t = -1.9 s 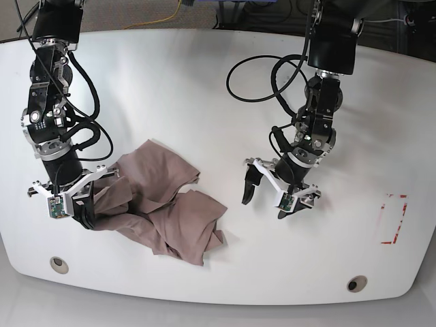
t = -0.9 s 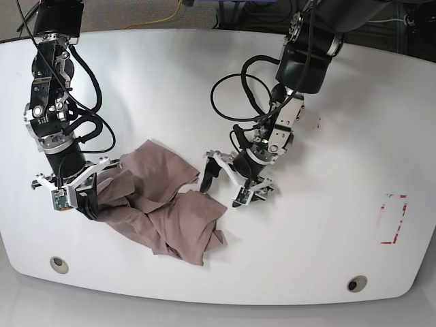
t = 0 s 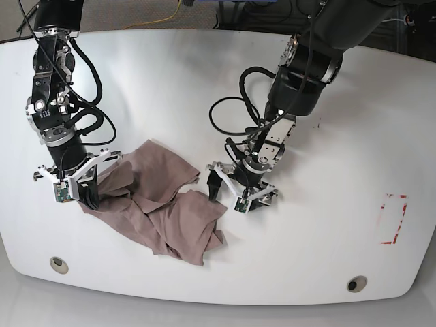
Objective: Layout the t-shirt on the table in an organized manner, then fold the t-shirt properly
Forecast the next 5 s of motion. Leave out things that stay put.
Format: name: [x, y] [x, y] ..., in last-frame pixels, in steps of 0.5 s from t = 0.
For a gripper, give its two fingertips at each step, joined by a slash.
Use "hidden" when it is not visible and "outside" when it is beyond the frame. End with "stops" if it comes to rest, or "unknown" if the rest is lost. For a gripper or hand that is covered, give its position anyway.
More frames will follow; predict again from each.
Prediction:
robot's left gripper: [242, 214]/[214, 204] [241, 214]/[213, 207] [230, 210]/[202, 205] [228, 217]/[200, 214] [228, 221]/[200, 218] [227, 216]/[199, 211] [217, 213]/[202, 209] [212, 210]/[210, 209] [205, 211]/[204, 210] [181, 199]/[169, 195] [199, 196]/[173, 187]
robot's right gripper: [95, 208]/[94, 208] [86, 210]/[85, 210] [84, 211]/[83, 211] [86, 206]/[85, 206] [86, 206]/[85, 207] [89, 206]/[88, 206] stops

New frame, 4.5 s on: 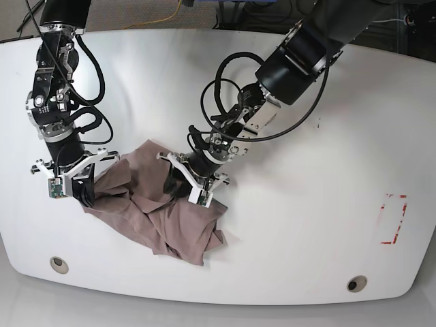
dusty pink t-shirt: [161, 203] [161, 203] [161, 203] [160, 203] [160, 202] [161, 206] [164, 208] [175, 213] [189, 235] [226, 247] [309, 231]
robot's left gripper: [181, 199]/[169, 195] [199, 196]/[173, 187] [210, 191]/[184, 183] [189, 179]/[175, 174] [184, 176]/[182, 176] [190, 192]/[189, 192] [237, 215]/[236, 215] [281, 235]/[280, 234] [344, 276]/[343, 276] [397, 321]/[396, 321] outside
robot's right gripper: [89, 206]/[88, 206] [91, 205]/[90, 205] [92, 205]/[91, 205] [91, 205]/[91, 205] [91, 205]/[91, 205] [84, 206]/[83, 206] [71, 217]/[70, 217] [58, 236]/[57, 236] [42, 261]/[41, 261] [29, 295]/[28, 295] [19, 322]/[19, 322]

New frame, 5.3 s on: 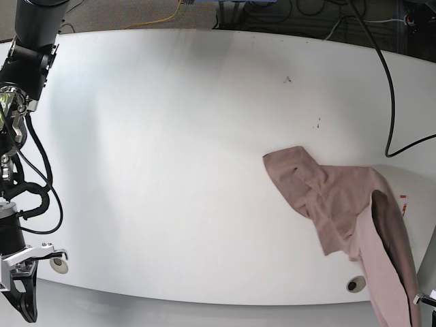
dusty pink t-shirt: [354, 225] [353, 222] [331, 223] [315, 223] [306, 224] [300, 226] [314, 234] [328, 230] [330, 217] [324, 210] [322, 205]
robot's left gripper: outside outside outside outside outside outside outside outside outside [336, 306]/[334, 306] [313, 287]/[311, 286]
robot's right gripper: [30, 319]/[29, 319] [49, 291]/[48, 291] [46, 266]/[46, 266] [52, 250]/[52, 250] [52, 236]/[51, 236] [84, 233]/[84, 233] [136, 228]/[135, 228] [165, 225]/[164, 225] [166, 224]/[164, 224] [167, 217]/[166, 217] [170, 211]/[168, 211]

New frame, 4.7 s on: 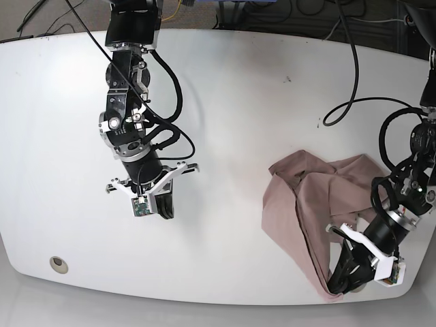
robot's left gripper: [334, 297]/[333, 297] [309, 284]/[308, 284] [333, 297]/[331, 297] [361, 306]/[359, 305] [384, 300]/[383, 300] [385, 297]/[384, 297] [383, 296]/[381, 295] stops
robot's right gripper: [168, 216]/[167, 216] [176, 210]/[174, 211] [229, 191]/[207, 200] [249, 182]/[228, 191] [260, 167]/[241, 176] [261, 165]/[242, 173] [266, 173]/[247, 181] [269, 177]/[250, 183] [282, 177]/[263, 183] [281, 176]/[262, 183] [284, 169]/[266, 176]

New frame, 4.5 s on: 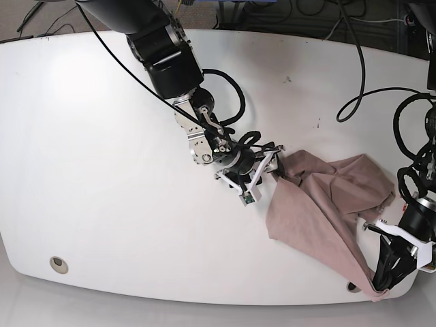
dusty pink t-shirt: [327, 209] [327, 209] [327, 208] [327, 208] [327, 208] [325, 217] [289, 210] [257, 206] [235, 211] [214, 216] [203, 233]
robot's left gripper: [382, 295]/[381, 295] [382, 295]/[381, 295] [382, 295]/[381, 295] [381, 291]/[380, 291] [381, 291]/[379, 291] [391, 296]/[390, 296] [389, 298]/[388, 298] [381, 293]/[380, 293] [374, 297]/[373, 296] [386, 324]/[385, 324] outside
robot's right gripper: [281, 176]/[262, 182] [285, 168]/[267, 175] [289, 165]/[271, 173] [282, 172]/[272, 176] [275, 176]/[274, 176] [265, 189]/[264, 189] [207, 199]/[207, 199] [139, 206]/[139, 206] [85, 226]/[84, 226] [60, 252]/[60, 252] [36, 267]/[36, 266]

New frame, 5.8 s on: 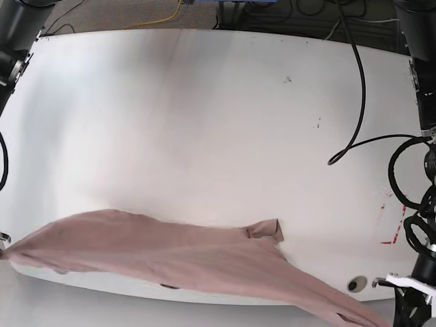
dusty pink t-shirt: [187, 258] [207, 221] [214, 186] [215, 174] [215, 170] [218, 167] stops
robot's left gripper: outside [399, 277]/[397, 277] [401, 210]/[400, 210] [399, 168]/[398, 168] [393, 143]/[392, 143] [406, 139]/[405, 138] [427, 152]/[399, 145] [431, 173]/[403, 168] [402, 193]/[374, 187] [337, 193]/[309, 179] [272, 200]/[244, 182]
robot's right gripper: outside [22, 199]/[21, 198] [48, 161]/[48, 160] [57, 132]/[56, 132] [60, 116]/[60, 116] [65, 110]/[56, 109] [70, 116]/[51, 112] [69, 149]/[50, 145] [83, 189]/[63, 186] [98, 199]/[76, 197] [121, 191]/[98, 192]

